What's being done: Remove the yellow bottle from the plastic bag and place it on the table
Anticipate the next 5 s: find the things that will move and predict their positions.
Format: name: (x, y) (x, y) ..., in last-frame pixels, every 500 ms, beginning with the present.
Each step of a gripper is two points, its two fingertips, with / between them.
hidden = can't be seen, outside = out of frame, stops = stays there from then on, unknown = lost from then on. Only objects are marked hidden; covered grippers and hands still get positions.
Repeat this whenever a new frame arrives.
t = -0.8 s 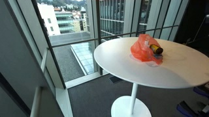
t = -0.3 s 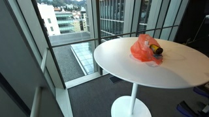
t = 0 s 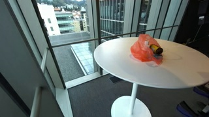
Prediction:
gripper: (208, 23)/(202, 25) (186, 25)/(178, 28) (173, 32)/(163, 34) (172, 33)/(161, 35) (167, 38)/(157, 40) (165, 41)/(155, 43) (164, 44)/(155, 46) (164, 46)/(154, 48) (161, 49)/(154, 50) (160, 49)/(155, 50) (161, 46)/(156, 47)

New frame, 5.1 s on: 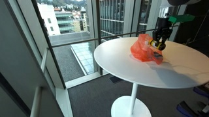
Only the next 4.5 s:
yellow bottle: (157, 45) (163, 39) (171, 38) (174, 45) (172, 49) (171, 53) stops
gripper: (163, 45)/(157, 46) (169, 39)/(163, 40) (177, 39)/(171, 40) (180, 46)/(174, 47) (179, 50)/(173, 50) (178, 48)/(171, 49) (180, 43)/(171, 45) (185, 36)/(176, 37) (191, 26)/(183, 27) (201, 17)/(192, 18)

